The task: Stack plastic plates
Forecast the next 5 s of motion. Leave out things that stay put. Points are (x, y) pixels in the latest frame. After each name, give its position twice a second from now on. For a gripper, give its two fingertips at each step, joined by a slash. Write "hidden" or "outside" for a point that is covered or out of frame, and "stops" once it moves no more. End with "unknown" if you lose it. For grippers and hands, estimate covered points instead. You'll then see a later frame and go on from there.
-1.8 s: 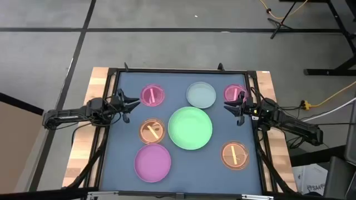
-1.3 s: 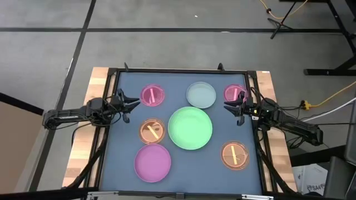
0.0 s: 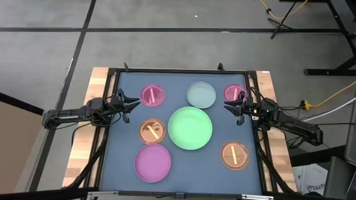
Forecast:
robot's left gripper: (140, 100)/(140, 102) (140, 100)/(140, 102) (139, 99)/(140, 101) (134, 89)/(136, 92) (136, 92)/(138, 94) (143, 100)/(143, 103) (157, 120)/(157, 124) (142, 144)/(145, 147) (138, 150)/(141, 154) stops

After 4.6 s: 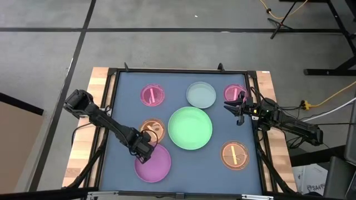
purple plastic plate: (152, 163) (152, 163) (153, 174) (167, 176) (177, 159) (185, 139) (190, 127) stops
robot's left gripper: (138, 149)/(141, 153) (139, 151)/(141, 153) (142, 159)/(142, 160) (157, 164)/(157, 164) (171, 148)/(171, 148) (175, 133)/(175, 133) (176, 118)/(176, 118) (176, 118)/(176, 118) (176, 122)/(176, 122) stops

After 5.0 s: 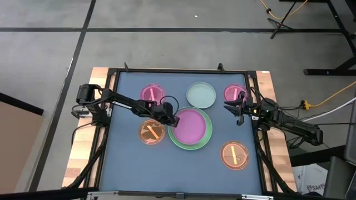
robot's left gripper: (175, 123)/(175, 123) (174, 121)/(176, 122) (174, 122)/(176, 122) (176, 118)/(177, 119) stops
robot's right gripper: (224, 106)/(224, 103) (224, 106)/(224, 103) (224, 106)/(224, 103) (224, 105)/(225, 102) (231, 95)/(232, 89) (219, 81)/(224, 78) (209, 76)/(213, 73) (209, 79)/(213, 77) (208, 84)/(213, 81) (208, 89)/(212, 86) (207, 89)/(211, 87)

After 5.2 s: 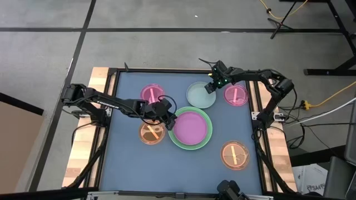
light blue plastic plate: (201, 95) (201, 95) (200, 95) (196, 89) (193, 86) (191, 103) (189, 121) (190, 125) stops
robot's left gripper: (176, 116)/(177, 117) (176, 116)/(177, 117) (176, 116)/(177, 117) (175, 116)/(177, 118) (174, 118)/(175, 120) (163, 122)/(164, 124) (160, 130)/(161, 132) stops
robot's right gripper: (208, 89)/(211, 87) (209, 89)/(210, 88) (209, 88)/(209, 88) (205, 80)/(205, 80) (201, 73)/(201, 73) (193, 94)/(193, 94) (191, 106)/(191, 106) (192, 110)/(192, 110) stops

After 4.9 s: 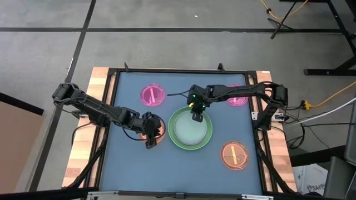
robot's left gripper: (160, 132)/(160, 135) (160, 132)/(160, 135) (160, 132)/(160, 134) (160, 131)/(161, 133) (162, 121)/(163, 124) (162, 110)/(163, 112) (161, 102)/(162, 104) (160, 100)/(162, 103) (158, 99)/(161, 102) (159, 97)/(162, 100) (161, 100)/(163, 103)
robot's right gripper: (191, 112)/(191, 112) (191, 113)/(191, 111) (191, 113)/(191, 111) (191, 111)/(192, 109) (191, 111)/(192, 109) (192, 109)/(192, 107) (202, 105)/(203, 103) (214, 106)/(214, 105) stops

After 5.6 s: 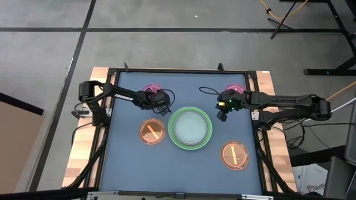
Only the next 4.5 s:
small translucent pink plate: (152, 95) (152, 95) (152, 95) (152, 95) (152, 93) (160, 93) (168, 95) (177, 96) (183, 107) (189, 117)
robot's left gripper: (160, 99)/(163, 102) (160, 100)/(163, 103) (160, 101)/(162, 104) (160, 102)/(162, 104) (161, 102)/(161, 102) (162, 102)/(162, 102) (169, 104)/(169, 104) (181, 105)/(181, 105) (187, 116)/(187, 116) (191, 129)/(191, 129)

